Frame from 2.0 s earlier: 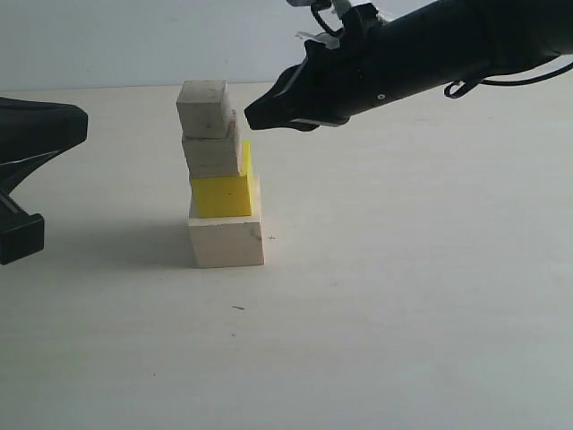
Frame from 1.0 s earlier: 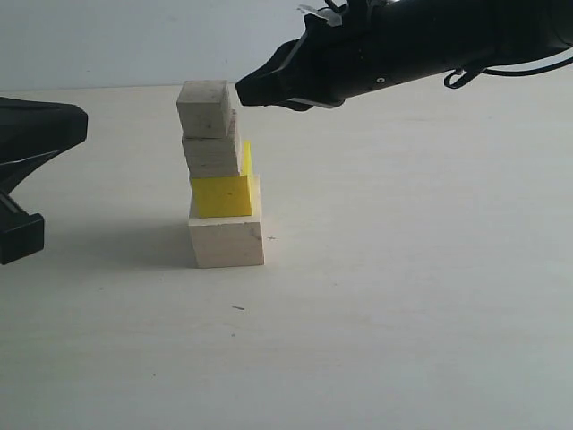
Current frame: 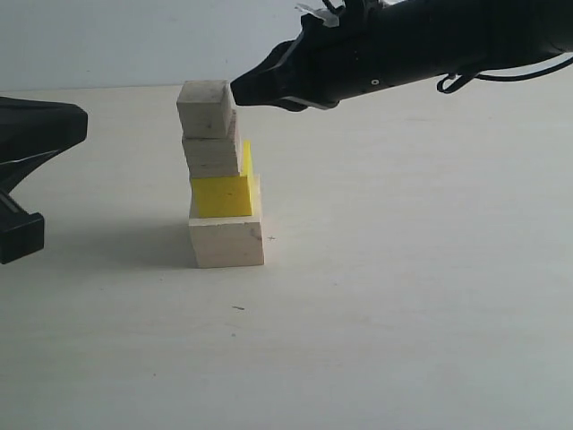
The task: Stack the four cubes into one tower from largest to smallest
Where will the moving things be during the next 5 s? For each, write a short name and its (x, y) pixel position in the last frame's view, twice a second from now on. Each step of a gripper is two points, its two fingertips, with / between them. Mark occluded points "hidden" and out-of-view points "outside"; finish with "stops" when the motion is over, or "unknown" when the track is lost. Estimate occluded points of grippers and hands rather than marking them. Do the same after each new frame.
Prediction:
robot's left gripper: (83, 122)/(84, 123) (82, 119)/(83, 119) (81, 116)/(82, 116) (81, 116)/(82, 116) (81, 116)/(82, 116) (81, 116)/(82, 117) (39, 97)/(40, 98) outside stops
robot's right gripper: (235, 95)/(236, 95) (232, 96)/(233, 96) (229, 93)/(229, 93) (230, 92)/(230, 92) (230, 98)/(230, 98) (237, 91)/(237, 91) (365, 7)/(366, 7) outside stops

